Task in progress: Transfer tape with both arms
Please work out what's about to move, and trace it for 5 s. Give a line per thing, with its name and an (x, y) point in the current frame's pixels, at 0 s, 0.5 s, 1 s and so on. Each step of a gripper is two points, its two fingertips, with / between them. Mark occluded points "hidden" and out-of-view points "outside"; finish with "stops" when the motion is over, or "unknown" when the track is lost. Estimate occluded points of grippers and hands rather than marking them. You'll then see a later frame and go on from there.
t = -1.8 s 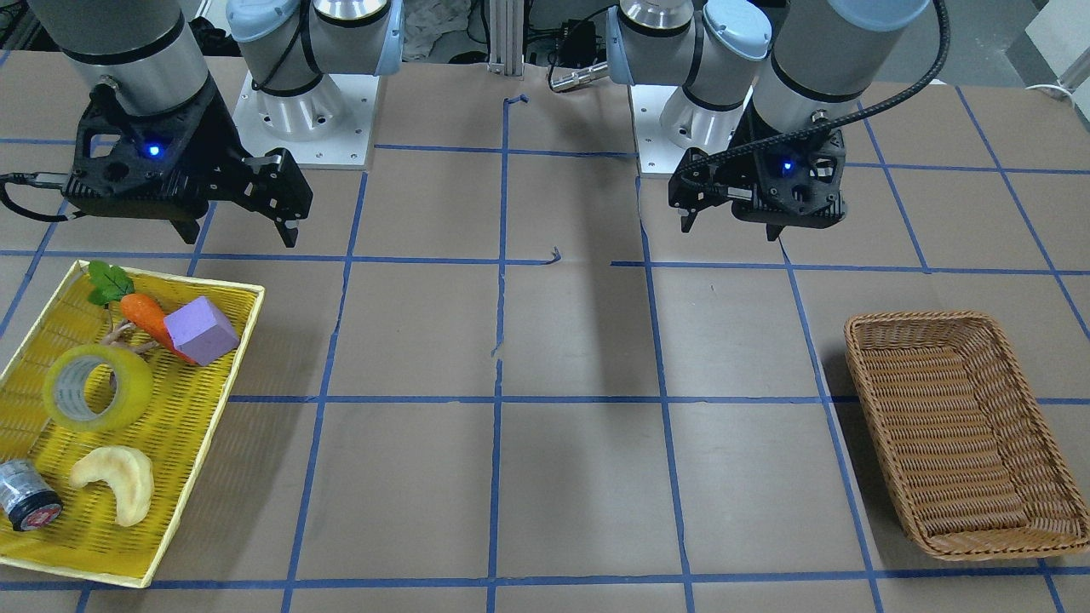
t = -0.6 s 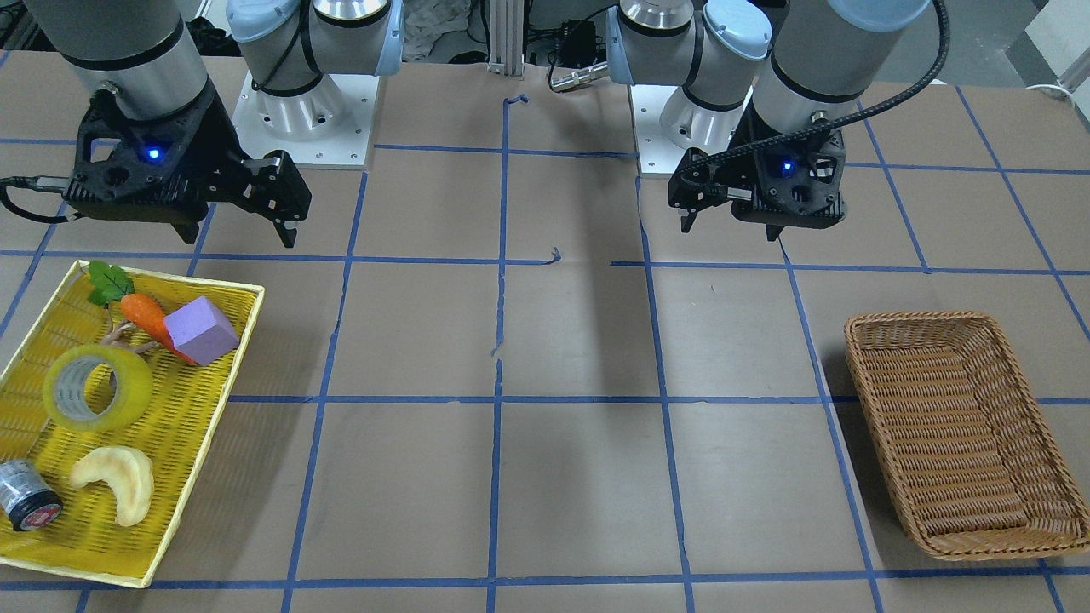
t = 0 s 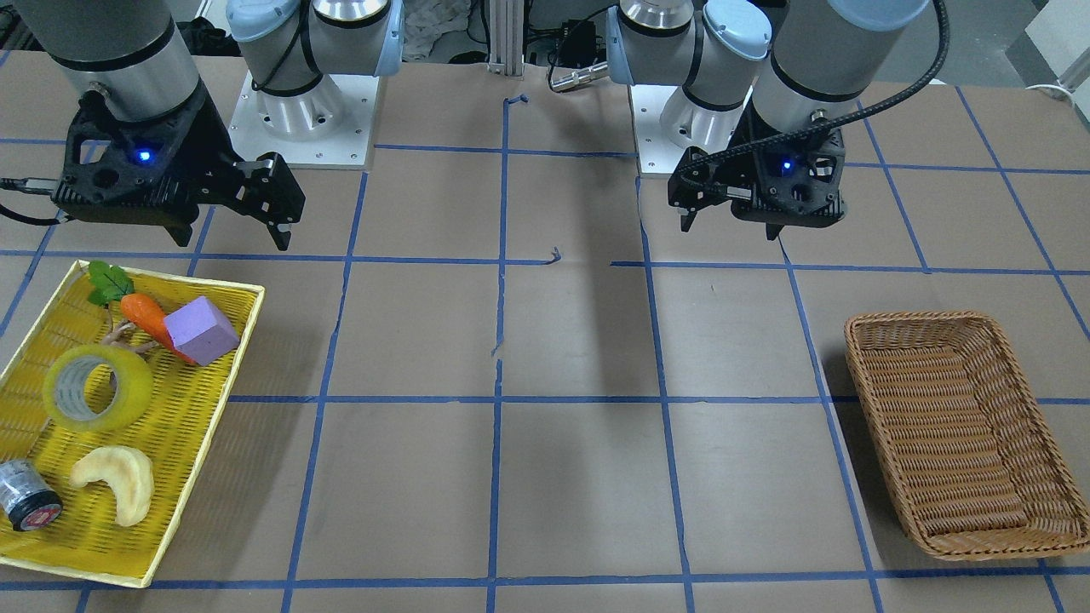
yellow tape roll: (97, 387) (97, 387) (97, 387) (97, 387) (97, 387) (97, 387) (87, 388) (93, 397) (161, 418) (276, 440) (418, 461)
robot's right gripper: (283, 244)/(192, 240) (251, 247)/(159, 242) (163, 266)/(70, 279) (127, 338)/(49, 365) (136, 353)/(70, 396) (148, 349)/(95, 388) (134, 361)/(118, 373) (106, 369)/(89, 379) (179, 389)/(161, 399) (353, 397)/(337, 406) (464, 423)/(450, 432)

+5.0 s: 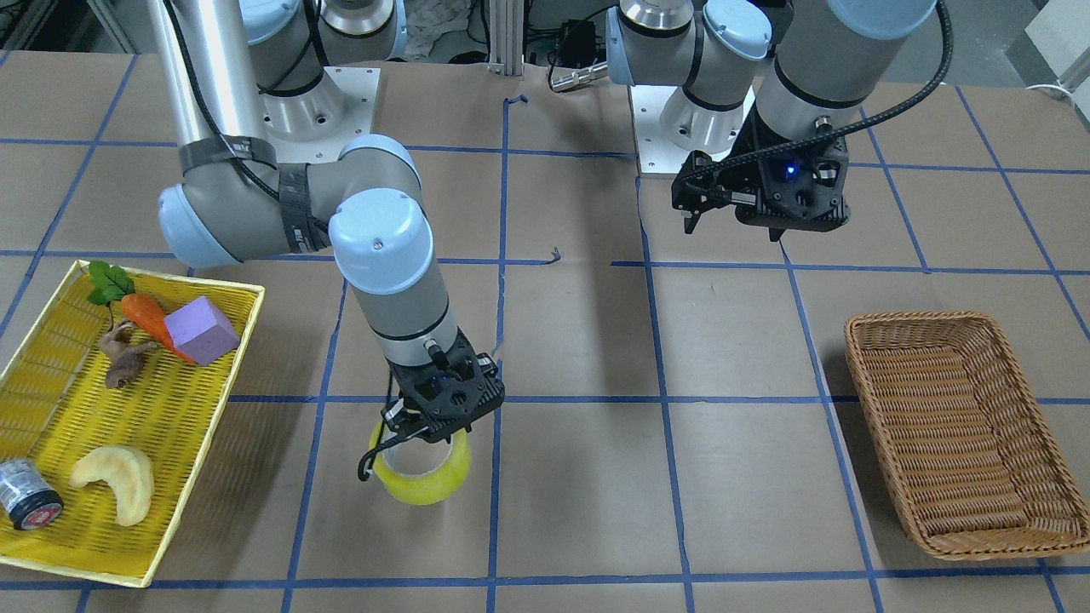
yellow tape roll: (421, 461) (467, 414) (488, 376) (494, 346) (493, 342) (493, 341) (492, 339) (492, 339) (492, 339) (492, 339) (527, 346)
robot's left gripper: (768, 236)/(691, 230) (770, 236)/(692, 230) (770, 236)/(692, 230) (770, 237)/(692, 230) (769, 237)/(692, 231) (758, 239)/(681, 231) (688, 265)/(614, 254) (607, 311)/(539, 301) (565, 347)/(503, 338) (556, 347)/(498, 338) (547, 346)/(507, 340)
robot's right gripper: (466, 424)/(451, 432) (514, 401)/(501, 408) (522, 337)/(510, 343) (528, 323)/(516, 329) (545, 318)/(505, 336) (505, 304)/(432, 323) (350, 265)/(260, 270) (313, 229)/(222, 229) stops

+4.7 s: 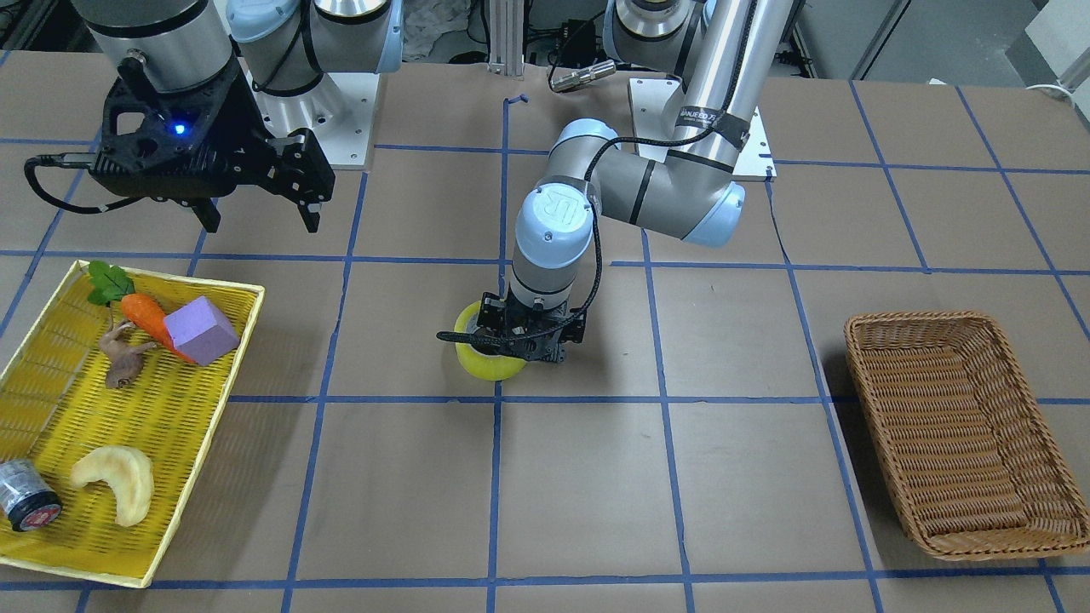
yellow tape roll: (492, 339) (557, 353) (622, 367) (710, 379) (874, 382) (960, 373) (948, 397) (940, 414) stops
robot's left gripper: (556, 346)/(500, 337) (538, 346)/(516, 343) (583, 363)/(569, 361) (751, 393)/(735, 390) (925, 395)/(907, 392) (1004, 387)/(987, 384) (1017, 411)/(981, 404) (1056, 409)/(973, 401) (914, 347)/(834, 348) (785, 267)/(703, 266) (763, 237)/(681, 234)

